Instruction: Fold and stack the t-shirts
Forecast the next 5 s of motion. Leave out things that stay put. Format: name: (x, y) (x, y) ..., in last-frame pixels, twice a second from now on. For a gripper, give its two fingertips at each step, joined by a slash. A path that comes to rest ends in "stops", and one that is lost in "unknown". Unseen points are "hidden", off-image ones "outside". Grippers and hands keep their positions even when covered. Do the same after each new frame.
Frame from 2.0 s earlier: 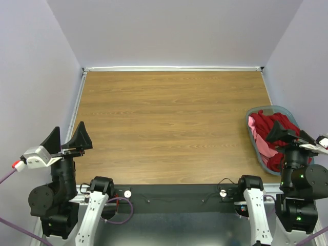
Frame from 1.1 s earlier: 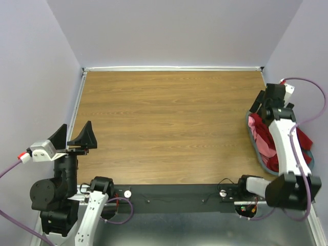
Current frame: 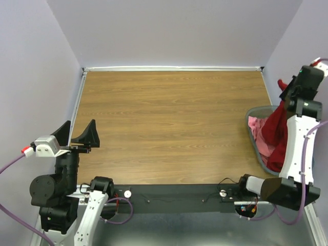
red t-shirt: (282, 131) (220, 92) (151, 111) (148, 117) (147, 119) (147, 119) (148, 119) (155, 119) (162, 119) (160, 117) (159, 113)
robot's left gripper: (70, 119)/(93, 118) (74, 119)/(96, 119) (80, 120)/(102, 121) (107, 105)/(124, 101) (112, 93)/(127, 88) (112, 88)/(126, 86) (118, 93)/(129, 94) (122, 95)/(122, 95) (105, 114)/(105, 114) (94, 93)/(94, 93) (93, 94)/(108, 88)
robot's right gripper: (289, 93)/(289, 93) (213, 54)/(213, 54) (141, 112)/(144, 111) (183, 101)/(190, 102) (172, 126)/(181, 125) (166, 138)/(175, 136) (165, 135)/(174, 133) (184, 134)/(184, 134) (225, 117)/(225, 117) (235, 87)/(235, 87) (213, 100)/(226, 100)

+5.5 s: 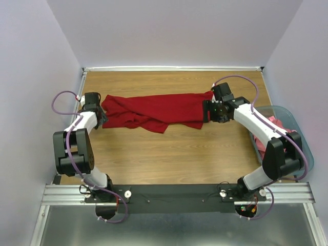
red t-shirt: (158, 110) (158, 110) (158, 110) (158, 110) (158, 110) (157, 111) (156, 113) (163, 119) (165, 123) stops
robot's left gripper: (91, 127)/(102, 122) (99, 123)/(107, 119) (100, 123)/(108, 120) (107, 123)/(107, 123) (104, 123)/(104, 123) (103, 122)/(103, 122) (100, 117)/(100, 117) (92, 112)/(92, 112) (100, 107)/(100, 107) (103, 99)/(103, 99) (105, 102)/(105, 102)
robot's right gripper: (204, 121)/(217, 121) (204, 124)/(217, 123) (203, 124)/(216, 123) (202, 123)/(215, 122) (197, 125)/(206, 125) (195, 125)/(203, 126) (204, 121)/(204, 121) (218, 113)/(218, 113) (213, 111)/(213, 111) (205, 94)/(213, 95) (202, 113)/(210, 115)

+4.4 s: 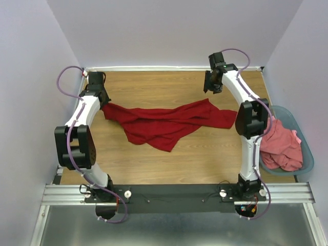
red t-shirt: (166, 123) (166, 123) (166, 123) (166, 123) (166, 123) (165, 119) (159, 101) (154, 62) (156, 74) (168, 114) (170, 125)
robot's left gripper: (103, 102)/(103, 102) (105, 101)/(105, 101) (105, 102)/(105, 102) (105, 102)/(105, 102) (105, 102)/(105, 102) (105, 103)/(105, 103) (101, 92)/(101, 92) (63, 13)/(63, 13) (14, 36)/(14, 36) (66, 35)/(66, 35) (110, 84)/(110, 84)
robot's right gripper: (205, 92)/(212, 93) (203, 113)/(211, 115) (199, 112)/(208, 115) (199, 113)/(206, 115) (199, 112)/(205, 114) (204, 117)/(207, 119) (211, 103)/(211, 103) (257, 24)/(257, 24) (298, 40)/(298, 40) (268, 56)/(268, 56) (226, 94)/(226, 94)

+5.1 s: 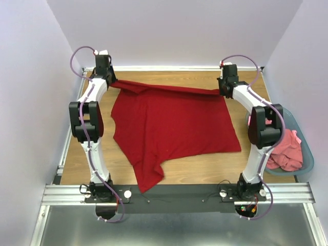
red t-shirt: (169, 125) (168, 114) (172, 116) (176, 118) (176, 118) (177, 118) (177, 118) (177, 118) (176, 120) (172, 127) (170, 129)
robot's left gripper: (110, 78)/(110, 78) (112, 69)/(112, 69) (116, 79)/(116, 79) (120, 90)/(120, 90) (122, 94)/(122, 94) (126, 103)/(126, 103) (121, 103)/(131, 93) (138, 122)/(143, 119) (137, 133)/(142, 131) (118, 140)/(123, 136) (107, 108)/(118, 101)
robot's right gripper: (225, 92)/(225, 92) (223, 81)/(223, 81) (228, 77)/(228, 77) (229, 78)/(229, 78) (229, 76)/(229, 76) (229, 84)/(229, 84) (224, 84)/(235, 85) (208, 122)/(218, 124) (204, 139)/(214, 141) (202, 149)/(212, 151) (205, 124)/(214, 126)

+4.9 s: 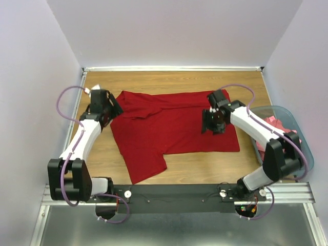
robot's left gripper: (109, 117)/(121, 110) (114, 93)/(123, 89) (117, 98)/(125, 94) (120, 111)/(127, 107) (119, 107)/(127, 103) (120, 109)/(127, 106) (125, 106)/(132, 104) (122, 109)/(130, 106) (126, 108)/(126, 108) (122, 101)/(122, 101) (120, 105)/(120, 105)
robot's right gripper: (203, 132)/(213, 133) (218, 96)/(227, 99) (224, 96)/(232, 99) (227, 100)/(234, 103) (228, 103)/(231, 104) (229, 104)/(229, 104) (229, 104)/(229, 104) (229, 104)/(229, 104) (229, 103)/(229, 103) (230, 101)/(230, 101) (228, 107)/(228, 107)

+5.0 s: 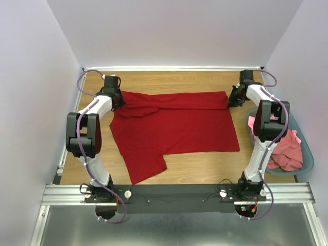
robot's left gripper: (120, 105)/(120, 105) (114, 106)/(126, 102) (118, 90)/(126, 87) (120, 94)/(125, 92) (121, 95)/(124, 93) (120, 94)/(120, 94) (116, 94)/(116, 94) (106, 89)/(118, 83) (130, 113)/(141, 105) (137, 115)/(146, 105) (139, 119)/(147, 107)
robot's right gripper: (228, 107)/(228, 107) (225, 103)/(232, 106) (227, 91)/(234, 95) (223, 93)/(227, 96) (222, 95)/(224, 96) (224, 96)/(224, 96) (227, 96)/(227, 96) (226, 90)/(234, 95) (204, 98)/(217, 101) (209, 106)/(222, 108) (210, 108)/(224, 110)

